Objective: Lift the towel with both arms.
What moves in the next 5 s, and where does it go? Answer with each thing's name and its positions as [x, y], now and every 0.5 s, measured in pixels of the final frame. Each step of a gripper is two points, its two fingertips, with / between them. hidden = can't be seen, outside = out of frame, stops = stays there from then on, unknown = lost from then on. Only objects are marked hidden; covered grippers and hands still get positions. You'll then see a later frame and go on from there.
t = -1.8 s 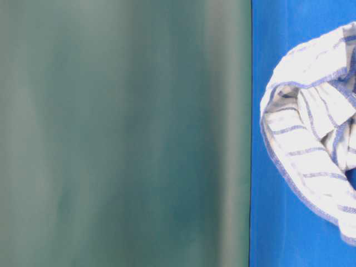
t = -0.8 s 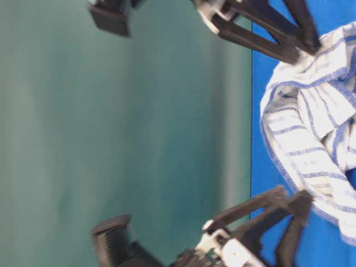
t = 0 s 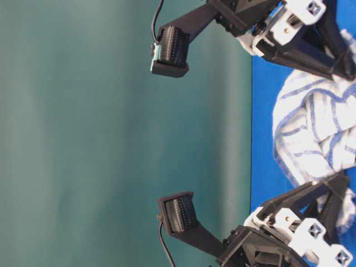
white towel with blue stripes: [323, 132] [309, 137] [213, 139] [116, 142] [21, 145] [258, 152] [314, 160] [315, 160] [315, 160] [316, 161] [258, 171]
left gripper: [343, 174]/[347, 180] [322, 188]/[325, 191] outside outside outside outside [103, 190]/[110, 195] [251, 187]/[276, 204] [342, 177]/[355, 199] [355, 184]/[355, 190] [251, 196]/[253, 202]
right gripper: [350, 78]/[354, 74] [327, 81]/[330, 77] outside outside outside outside [72, 98]/[77, 95] [220, 96]/[229, 92] [334, 99]/[339, 94] [340, 108]/[344, 103] [246, 107]/[251, 103]

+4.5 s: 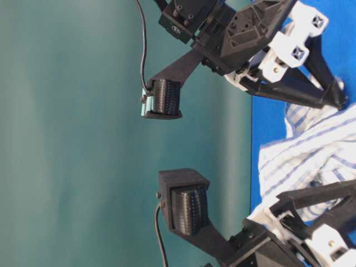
white towel with blue stripes: [316, 161] [259, 171] [202, 180] [131, 184] [42, 178] [33, 172] [174, 156] [315, 139] [317, 139] [318, 139] [320, 143]
left gripper: [355, 184]/[355, 190] [252, 196]/[253, 202] [148, 209]/[150, 214] [85, 217]/[88, 221] outside outside outside [82, 202]/[90, 208] [214, 204]/[235, 217] [306, 205]/[336, 212] [337, 197]/[355, 199]
right gripper: [340, 108]/[345, 103] [247, 107]/[251, 103] [153, 107]/[157, 103] [97, 107]/[101, 103] outside outside outside [69, 81]/[75, 77] [205, 79]/[212, 75] [303, 92]/[312, 87] [346, 102]/[354, 97]

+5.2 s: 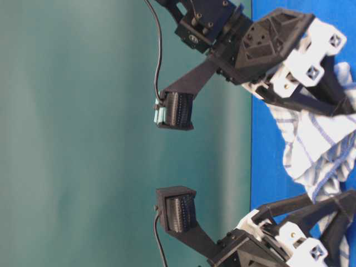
white towel with blue stripes: [320, 147] [293, 153] [185, 146] [67, 136] [92, 141] [196, 153] [300, 166] [317, 171] stops
left gripper: [345, 195]/[355, 194] [303, 203]/[309, 206] [165, 206]/[168, 210] outside outside outside [4, 206]/[8, 210] [125, 215]/[136, 233] [255, 223]/[284, 243] [307, 215]/[329, 229] [340, 204]/[349, 211]
right gripper: [347, 114]/[353, 110] [299, 102]/[304, 98] [164, 96]/[168, 93] outside outside outside outside [107, 92]/[112, 88] [222, 103]/[228, 98] [284, 111]/[289, 106] [325, 116]/[330, 112]

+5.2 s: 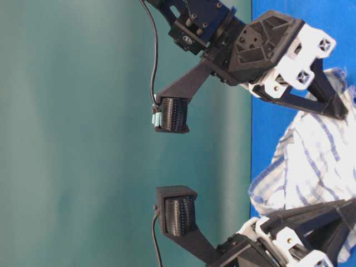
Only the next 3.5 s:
white towel with blue stripes: [316, 170] [296, 163] [205, 160] [82, 162] [41, 154] [44, 157] [325, 171] [328, 171]
left gripper: [353, 200]/[355, 204] [303, 203]/[307, 207] [130, 210]/[133, 214] outside outside outside outside [27, 205]/[33, 209]
right gripper: [341, 118]/[346, 114] [288, 117]/[292, 113] [127, 115]/[131, 111] outside outside outside outside [8, 107]/[14, 102]

